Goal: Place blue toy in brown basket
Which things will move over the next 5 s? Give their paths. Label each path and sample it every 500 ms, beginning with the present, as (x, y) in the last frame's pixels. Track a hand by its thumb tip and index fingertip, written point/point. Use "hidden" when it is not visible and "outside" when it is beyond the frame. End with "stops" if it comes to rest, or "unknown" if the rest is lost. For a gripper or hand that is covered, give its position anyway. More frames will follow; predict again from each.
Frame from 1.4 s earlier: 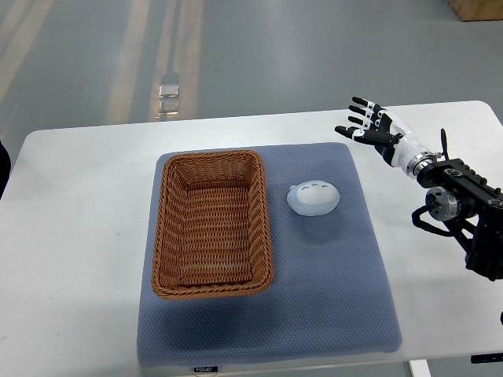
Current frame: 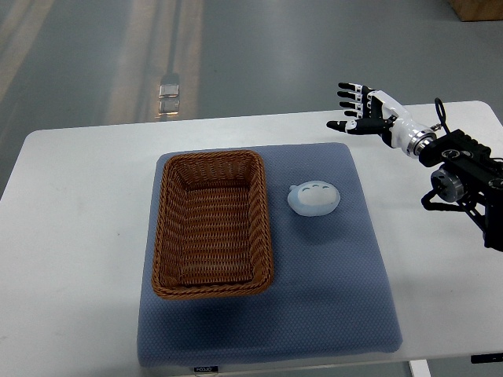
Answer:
pale blue plush toy: (314, 198) (314, 198) (314, 198) (312, 198) (313, 192) (274, 164) (230, 162) (210, 176) (206, 203) stops
white and black robot hand: (328, 124)/(339, 85) (319, 168)/(303, 128) (311, 209)/(272, 170) (317, 220)/(281, 188) (311, 206)/(289, 183) (271, 176)/(252, 152) (227, 173)/(208, 148) (207, 186)/(185, 159) (229, 201)/(190, 160) (270, 165)/(254, 132) (312, 130)/(319, 104)

